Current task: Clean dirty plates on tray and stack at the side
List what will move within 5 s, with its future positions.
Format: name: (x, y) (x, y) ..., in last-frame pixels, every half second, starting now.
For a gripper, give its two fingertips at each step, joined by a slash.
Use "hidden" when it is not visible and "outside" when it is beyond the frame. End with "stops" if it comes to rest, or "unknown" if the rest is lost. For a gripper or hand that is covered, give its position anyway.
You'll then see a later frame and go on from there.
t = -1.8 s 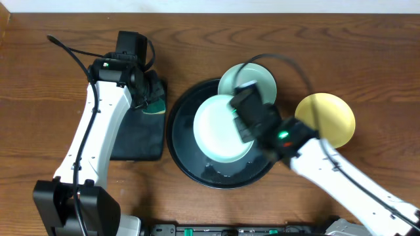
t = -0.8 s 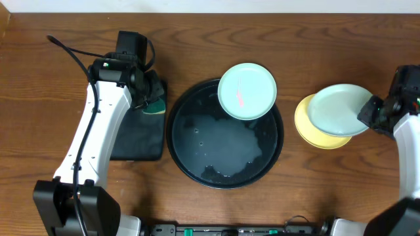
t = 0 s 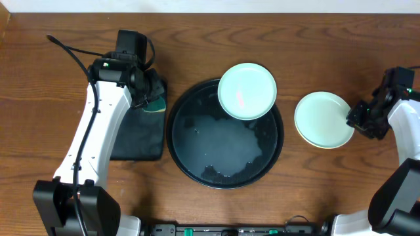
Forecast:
mint green plate: (247, 91) (247, 91) (247, 91) (246, 92) (244, 94) (237, 100) (228, 122) (226, 129) stops
green and yellow sponge: (154, 100) (157, 99) (160, 99) (160, 99) (161, 98) (161, 98) (169, 99) (192, 103) (209, 115) (220, 125) (224, 135)
robot's left gripper: (150, 94)/(151, 93) (150, 93)/(151, 93) (158, 93)/(159, 92) (158, 93)/(160, 92) (158, 91)/(160, 91) (159, 91)/(160, 90) (163, 92)/(165, 92) (195, 93)/(196, 92) (209, 111)/(211, 111) (220, 123)/(221, 122) (226, 135)/(228, 135)
robot's right gripper: (351, 124)/(359, 130) (300, 64)/(323, 68) (277, 72)/(298, 73) (270, 84)/(277, 85) (271, 88)/(271, 88) (269, 91)/(269, 91) (253, 115)/(253, 115) (250, 118)/(250, 118) stops

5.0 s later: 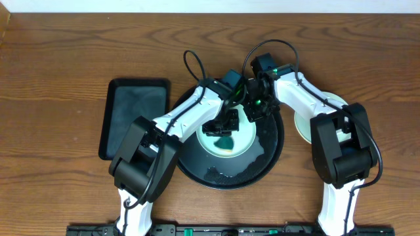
green and yellow sponge: (224, 135) (224, 130) (222, 122) (220, 127) (213, 124) (208, 127) (219, 123) (214, 124) stops
robot's left gripper: (226, 135)/(228, 135) (224, 128)/(225, 128) (221, 119)/(222, 118) (222, 126)/(224, 126) (226, 120)/(228, 120) (206, 127)/(207, 126) (225, 121)/(226, 121) (211, 120)/(213, 120) (225, 127)/(227, 127) (208, 119)/(209, 119) (221, 129)/(222, 129)

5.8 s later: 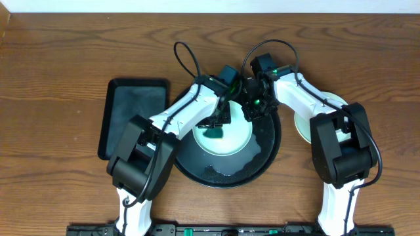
mint green plate: (222, 127) (222, 127) (222, 127) (222, 127) (223, 127) (232, 116) (242, 102) (253, 88) (255, 94) (257, 100) (259, 106)
green and yellow sponge: (215, 125) (209, 121) (203, 117) (197, 106) (188, 100) (186, 99) (186, 99) (186, 99) (175, 98) (163, 97) (152, 96)
robot's left gripper: (213, 124)/(215, 124) (228, 123)/(230, 123) (206, 116)/(208, 116) (199, 100)/(200, 99) (184, 92)/(186, 92) (184, 92)/(186, 91) (184, 92)/(186, 91) (184, 92)/(186, 91) (184, 92)/(186, 91) (179, 90)/(180, 90) (150, 91)/(152, 91)
robot's right gripper: (247, 118)/(247, 118) (247, 118)/(247, 118) (247, 119)/(247, 119) (246, 120)/(249, 119) (250, 125)/(250, 125) (273, 102)/(273, 102) (274, 92)/(274, 92) (272, 85)/(272, 85) (273, 82)/(273, 82) (272, 95)/(272, 95) (290, 99)/(290, 99)

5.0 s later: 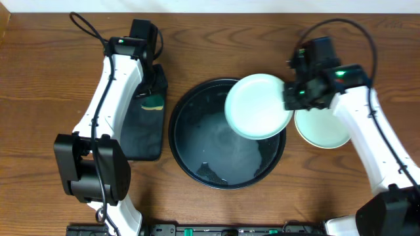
mint green plate: (259, 106) (322, 106) (327, 116) stops
green and yellow sponge: (152, 96) (151, 96) (150, 96) (140, 99) (136, 112) (138, 120) stops
robot's left gripper: (150, 91)/(152, 91) (148, 92)/(150, 91) (148, 92)/(150, 91) (143, 93)/(144, 93) (134, 112)/(136, 112) (129, 116)/(143, 113) (105, 89)/(132, 82) stops
robot's right gripper: (290, 99)/(290, 99) (359, 112)/(359, 112) (356, 130)/(358, 132) (344, 111)/(362, 123) (326, 101)/(350, 112) (322, 103)/(353, 116) (330, 102)/(366, 113) (341, 125)/(381, 134) (342, 129)/(388, 130) (319, 127)/(357, 124) (306, 137)/(340, 134)

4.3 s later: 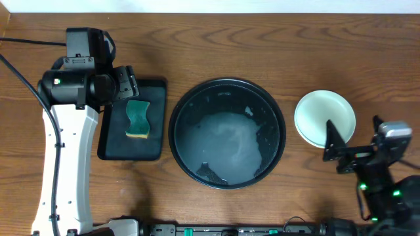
robot's left gripper: (104, 89)/(132, 82) (104, 89)/(132, 82) (104, 89)/(132, 82) (104, 89)/(132, 82) (104, 89)/(132, 82) (104, 89)/(132, 82) (81, 70)/(113, 63) (107, 121)/(136, 121) (110, 136)/(137, 135) stops
robot's right gripper: (331, 119)/(374, 116) (308, 136)/(342, 133) stops

